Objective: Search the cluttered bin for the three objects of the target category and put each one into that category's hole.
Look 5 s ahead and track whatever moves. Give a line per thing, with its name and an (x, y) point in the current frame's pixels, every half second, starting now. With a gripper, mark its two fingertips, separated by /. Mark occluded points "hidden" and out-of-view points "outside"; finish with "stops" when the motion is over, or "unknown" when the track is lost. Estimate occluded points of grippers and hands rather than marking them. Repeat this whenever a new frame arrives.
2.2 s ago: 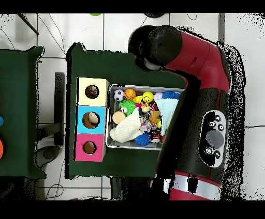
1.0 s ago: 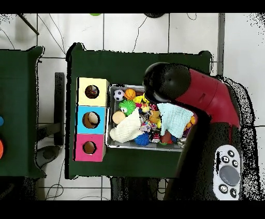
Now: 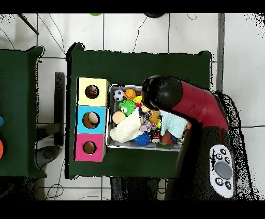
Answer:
gripper: (154, 85)/(163, 88) (151, 84)/(160, 87) (149, 83)/(158, 86) (148, 86)/(156, 89) (147, 88)/(156, 90) (146, 95)/(155, 98) (151, 112)/(159, 114) (154, 117)/(162, 119) (152, 116)/(160, 118) (150, 116)/(158, 118) (146, 123)/(154, 125)

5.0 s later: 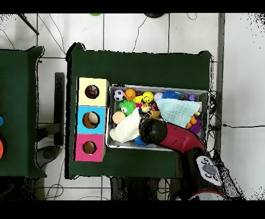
multicolored patterned plush toy: (147, 126) (147, 126) (147, 126) (147, 126) (147, 126) (147, 125) (147, 123) (146, 119) (145, 112) (146, 102) (148, 97)
cream cloth: (128, 129) (128, 129) (128, 129) (127, 129) (127, 129) (127, 128) (126, 126) (124, 125) (121, 124) stops
brown lion plush: (154, 116) (154, 116) (154, 116) (154, 116) (154, 116) (154, 116) (154, 114) (153, 110) (152, 104) (153, 95) hidden
black and white striped plush: hidden hidden hidden hidden (140, 118) (139, 117) (138, 114) (134, 109) (130, 104) (126, 100) (124, 98)
gripper: (146, 123)/(154, 125) (143, 130)/(151, 132) (142, 130)/(150, 132) (142, 128)/(149, 130) (143, 128)/(148, 129) (142, 127)/(147, 128) (141, 125)/(147, 126) (139, 122)/(145, 123) (134, 114)/(139, 115) (134, 102)/(140, 103) (136, 96)/(142, 97)

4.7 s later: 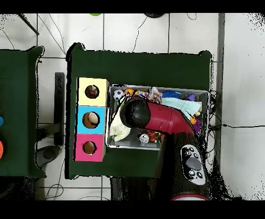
multicolored patterned plush toy: (147, 99) (148, 96) (149, 95) (149, 95) (149, 95) (145, 87) stops
gripper: (135, 99)/(141, 100) (137, 96)/(143, 96) (138, 98)/(144, 98) (137, 98)/(143, 99) (137, 99)/(143, 99) (137, 102)/(145, 103) (138, 110)/(146, 111) (139, 105)/(147, 107) (136, 92)/(144, 94) (132, 83)/(140, 85) (135, 84)/(143, 86)

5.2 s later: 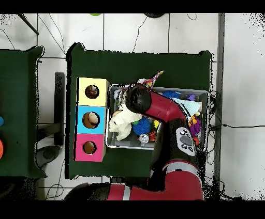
multicolored patterned plush toy: (144, 86) (145, 86) (146, 86) (146, 86) (145, 86) (141, 78) (134, 61) (125, 48) (114, 43) (114, 39) (116, 33)
gripper: (137, 86)/(144, 88) (139, 87)/(147, 90) (138, 90)/(146, 92) (142, 91)/(143, 91) (142, 91)/(142, 91) (137, 85)/(137, 85) (131, 71)/(131, 71) (119, 57)/(119, 57) (106, 54)/(106, 54) (110, 47)/(110, 47) (114, 38)/(114, 38)

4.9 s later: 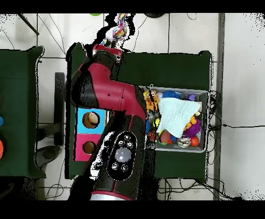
multicolored patterned plush toy: (117, 32) (114, 36) (118, 49) (114, 60) (101, 65) (96, 67) (97, 67) (99, 67) (101, 69) (105, 75) (109, 81)
gripper: (114, 38)/(114, 38) (112, 43)/(112, 43) (116, 56)/(116, 56) (113, 67)/(113, 67) (101, 71)/(101, 71) (96, 74)/(96, 74) (98, 72)/(98, 72) (100, 72)/(100, 72) (102, 74)/(102, 74) (106, 79)/(106, 79) (110, 86)/(110, 86)

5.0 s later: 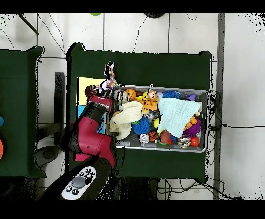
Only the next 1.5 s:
multicolored patterned plush toy: (109, 81) (106, 82) (102, 84) (99, 85)
gripper: (110, 86)/(110, 86) (108, 87)/(108, 87) (104, 88)/(104, 88) (100, 90)/(100, 90)

